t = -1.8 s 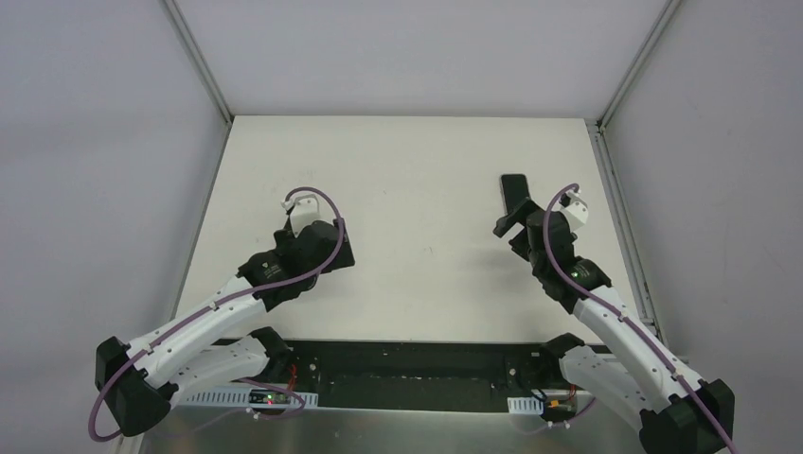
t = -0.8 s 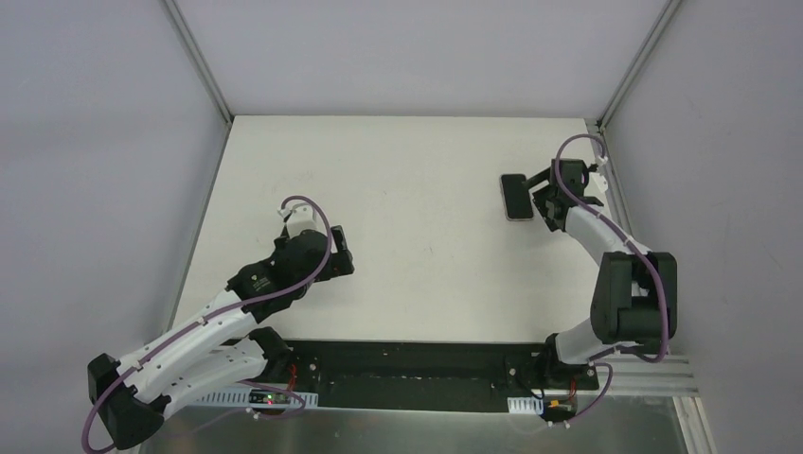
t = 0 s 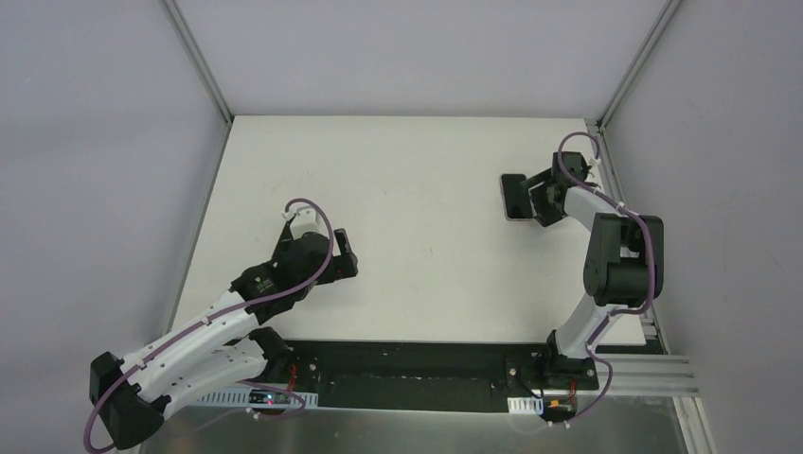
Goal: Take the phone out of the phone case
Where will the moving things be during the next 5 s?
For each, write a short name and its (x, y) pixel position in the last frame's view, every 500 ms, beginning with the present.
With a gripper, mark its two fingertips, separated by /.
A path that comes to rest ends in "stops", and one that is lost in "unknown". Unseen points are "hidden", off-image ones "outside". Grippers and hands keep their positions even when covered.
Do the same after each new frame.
black phone in a pale case: (517, 197) (513, 195) (512, 194) (512, 194) (512, 194) (512, 194) (512, 194) (512, 194) (512, 196) (509, 206) (506, 224)
robot's left gripper: (320, 263)/(355, 257) (325, 265)/(359, 258) (329, 266)/(363, 260) (332, 267)/(366, 261) (336, 269)/(370, 264) (340, 269)/(373, 264) (366, 259)/(391, 256) (374, 255)/(399, 252) (381, 253)/(405, 250) (381, 257)/(403, 254) (381, 264)/(402, 262)
robot's right gripper: (524, 191)/(536, 215) (517, 191)/(529, 215) (506, 201)/(526, 225) (508, 184)/(534, 206) (504, 192)/(531, 211) (505, 190)/(532, 208) (536, 165)/(540, 174) (533, 155)/(533, 161) (526, 160)/(526, 167) (512, 174)/(512, 181) (501, 188)/(501, 195)

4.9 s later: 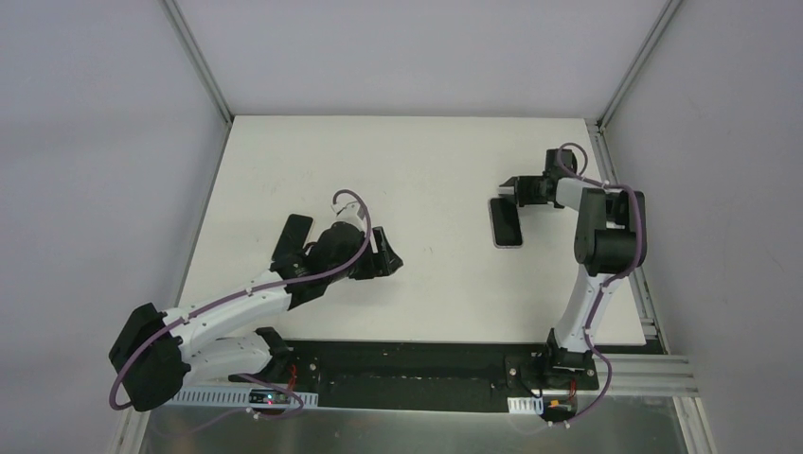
black phone in a pale case: (506, 222) (507, 238) (518, 249) (521, 251) (521, 251) (521, 251) (519, 251) (498, 253) (480, 253) stops
robot's left gripper: (381, 264)/(402, 261) (379, 269)/(399, 267) (377, 270)/(399, 267) (376, 271)/(398, 268) (374, 274)/(396, 271) (374, 275)/(396, 273) (373, 276)/(394, 273) (372, 276)/(394, 274) (379, 265)/(406, 263) (431, 232)/(458, 234) (442, 243)/(464, 245)
robot's right gripper: (502, 187)/(502, 194) (495, 200)/(495, 208) (503, 210)/(509, 233) (537, 224)/(547, 254) (522, 225)/(535, 251) (548, 226)/(554, 241) (544, 245)/(545, 246) (518, 255)/(520, 257) (496, 250)/(519, 276) (489, 233)/(508, 258) (487, 239)/(499, 254)

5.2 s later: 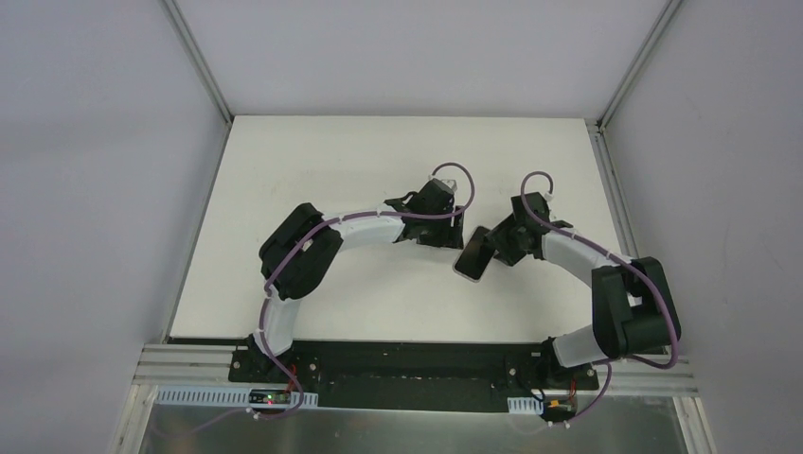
black phone in a pale case: (476, 253) (466, 253) (459, 272) stops
robot's left gripper: (444, 244)/(464, 246) (452, 254)/(464, 256) (446, 278)/(458, 280) (411, 279)/(434, 283) (360, 266)/(393, 264) (334, 268)/(364, 262) (333, 276)/(364, 271) stops
robot's right gripper: (485, 241)/(495, 254) (475, 244)/(484, 255) (468, 260)/(478, 269) (472, 259)/(502, 276) (469, 256)/(502, 268) (447, 263)/(482, 266) (443, 268)/(478, 269) stops

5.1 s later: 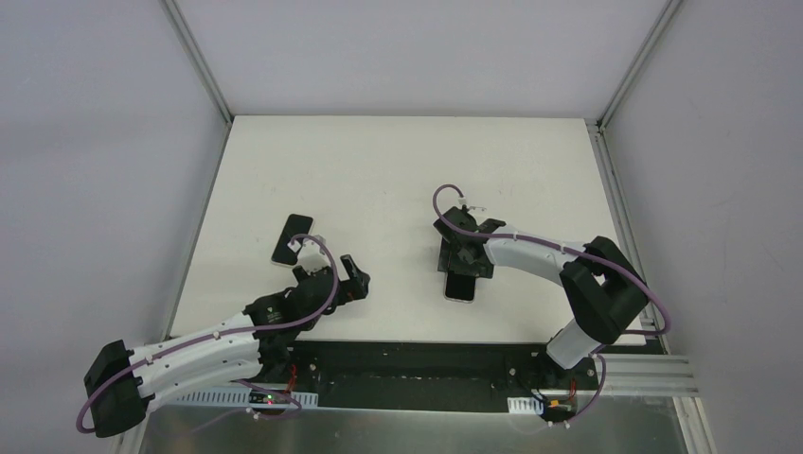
black phone in a pale case: (462, 273) (464, 272) (461, 288) (455, 302) (453, 309) (452, 307) (452, 305) (452, 305) (452, 305) (437, 290) (407, 256)
robot's left gripper: (336, 280)/(368, 275) (336, 279)/(369, 274) (357, 261)/(389, 262) (407, 270)/(432, 280) (419, 282)/(439, 289) (431, 281)/(447, 285) (442, 282)/(451, 284) (446, 282)/(451, 282) (448, 283)/(450, 283) (432, 271)/(433, 271) (373, 227)/(374, 227)
robot's right gripper: (448, 269)/(477, 273) (450, 268)/(479, 272) (446, 289)/(474, 282) (441, 316)/(465, 297) (440, 316)/(464, 296) (438, 314)/(462, 295) (437, 311)/(462, 292) (438, 310)/(463, 292) (439, 309)/(464, 291) (435, 300)/(465, 283) (435, 280)/(460, 276)

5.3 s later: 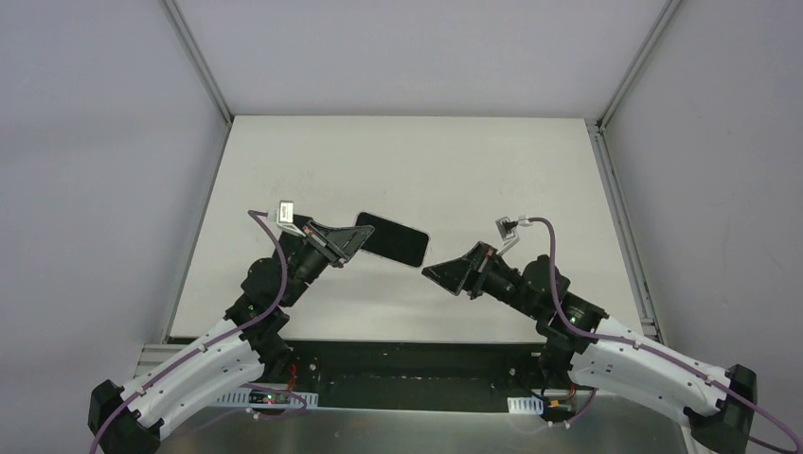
robot's right gripper: (424, 270)/(437, 270) (422, 272)/(432, 274) (414, 280)/(417, 281) (412, 270)/(411, 271) (409, 268)/(409, 269) (405, 270)/(404, 270) (402, 274)/(401, 273) stops

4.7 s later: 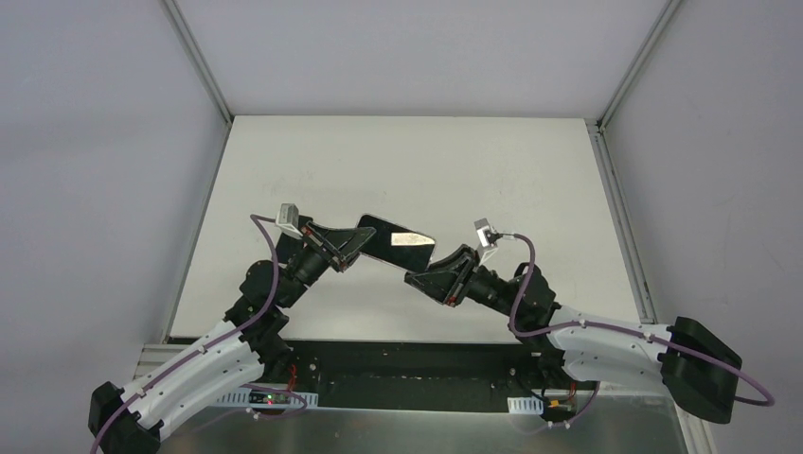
robot's right gripper: (406, 275)/(406, 272) (407, 277)/(408, 273) (408, 280)/(409, 275) (410, 284)/(411, 279) (434, 311)/(436, 278) (467, 270)/(473, 256) (486, 245)/(493, 248) (479, 239)/(484, 246) (446, 230)/(448, 242) (435, 227)/(433, 236) (436, 232)/(434, 237)

